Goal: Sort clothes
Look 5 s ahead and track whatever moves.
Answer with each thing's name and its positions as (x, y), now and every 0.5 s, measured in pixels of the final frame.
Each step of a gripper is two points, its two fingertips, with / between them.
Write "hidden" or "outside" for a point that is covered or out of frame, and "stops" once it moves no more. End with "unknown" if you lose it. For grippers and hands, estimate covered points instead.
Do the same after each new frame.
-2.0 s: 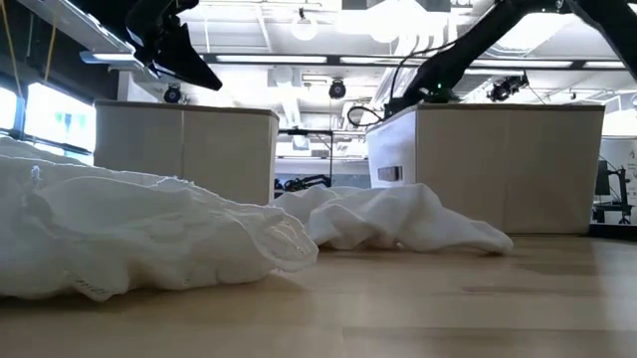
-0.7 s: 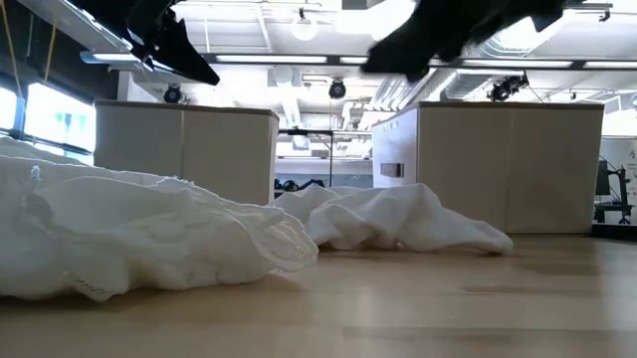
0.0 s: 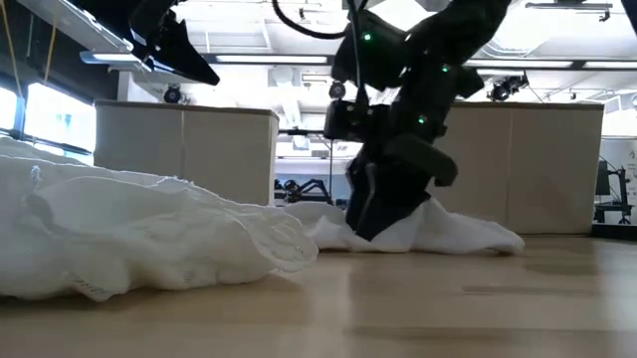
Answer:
small white cloth: (398, 227) (407, 125) (446, 26) hidden hidden hidden hidden hidden hidden hidden hidden
large white garment: (139, 225) (139, 225) (139, 225) (139, 225) (139, 225) (139, 225) (139, 225) (154, 221) (172, 216) (190, 216) (209, 221)
robot's left gripper: (218, 80)/(218, 80) (216, 84)/(216, 84) (213, 86)/(213, 86) (213, 86)/(213, 86) (213, 86)/(213, 86) (213, 86)/(213, 86) (198, 63)/(198, 63) outside (81, 192)/(81, 192) outside outside
robot's right gripper: (361, 246)/(349, 239) (354, 175)/(354, 175) (452, 11)/(452, 11) (454, 121)/(454, 121) (451, 200)/(453, 199) (455, 127)/(465, 123) (404, 39)/(408, 48) outside (177, 33)/(187, 74) (113, 208)/(144, 205) (208, 228)/(211, 226)

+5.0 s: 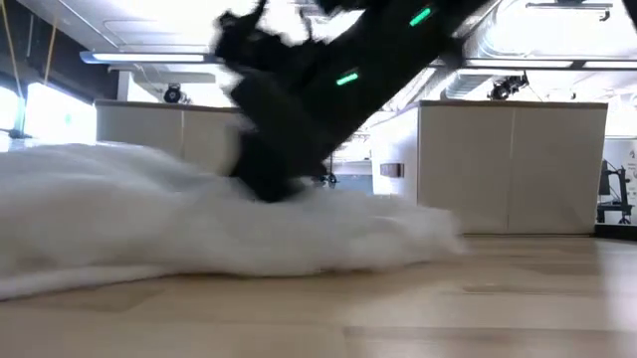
large white garment: (209, 221) (395, 62) (472, 76) hidden hidden hidden hidden hidden hidden hidden hidden
beige fabric bin: (488, 168) (488, 168) (488, 168) (488, 168) (488, 168) (488, 168) (488, 168) (509, 161) (535, 155) (515, 163) (515, 163)
robot's right gripper: (208, 228)/(211, 226) outside (457, 39)/(457, 39) (458, 168)/(458, 168) (462, 172)/(470, 171) (471, 90)/(487, 88) (519, 96)/(513, 95) (534, 145)/(532, 145) (559, 117)/(559, 117) (542, 131)/(540, 130) (501, 41)/(499, 54)

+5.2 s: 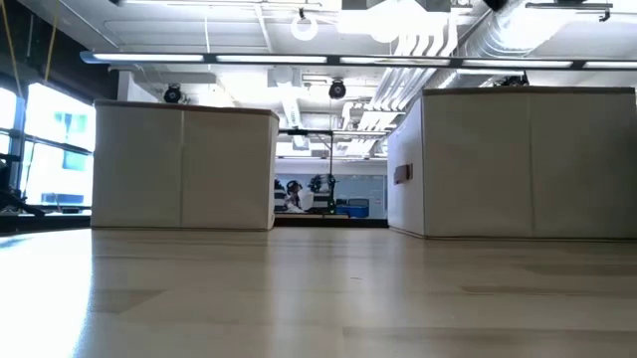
black garment: hidden hidden hidden hidden hidden hidden hidden hidden hidden (88, 131) (209, 38)
beige fabric bin: (185, 166) (185, 166) (185, 166) (148, 156) (141, 157) (150, 160) stops
robot's left gripper: outside (200, 94)/(204, 93) (188, 128)/(187, 129) (152, 107)/(152, 107) (148, 112)/(148, 112) (157, 108)/(154, 107) outside outside outside (123, 24)/(122, 24) outside
robot's right gripper: outside/(455, 3) outside outside outside outside outside outside/(302, 18) (279, 14)/(285, 48) outside/(287, 34) stops

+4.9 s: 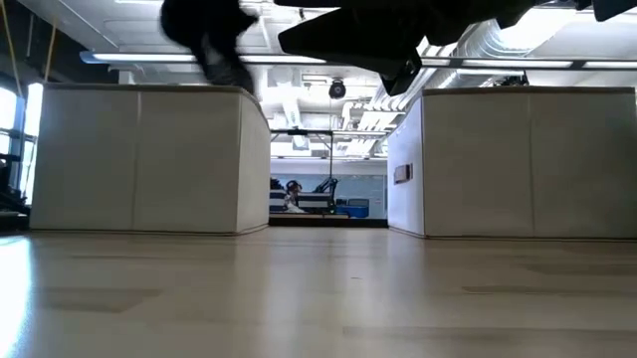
robot's left gripper: outside (193, 110)/(193, 110) (196, 126)/(203, 124) outside outside (189, 5)/outside (143, 17)/(142, 17) (155, 66)/(155, 66) (161, 93)/(161, 93) (163, 98)/(163, 98) (164, 97)/(164, 97)
robot's right gripper: outside/(286, 37) outside/(288, 36) outside/(298, 25) outside outside/(513, 8) (434, 43)/(434, 44) (472, 16)/(472, 16) (508, 42)/(508, 42) (503, 64)/(503, 64) (501, 91)/(501, 91) (516, 84)/(516, 84)

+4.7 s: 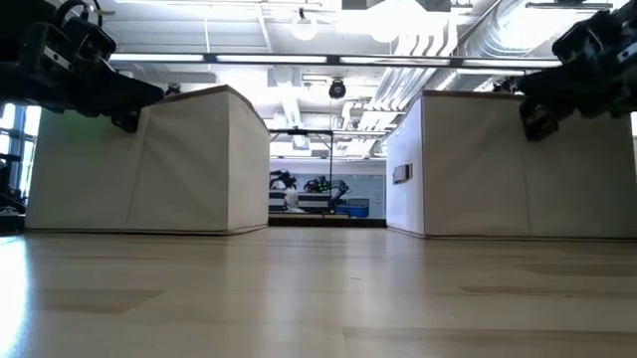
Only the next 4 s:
robot's left gripper: (164, 97)/(164, 97) (164, 104)/(164, 104) (166, 117)/(166, 117) (144, 62)/(144, 62) (162, 86)/(162, 86) (155, 81)/(155, 81) stops
robot's right gripper: (516, 84)/(516, 84) (506, 102)/(506, 102) stops

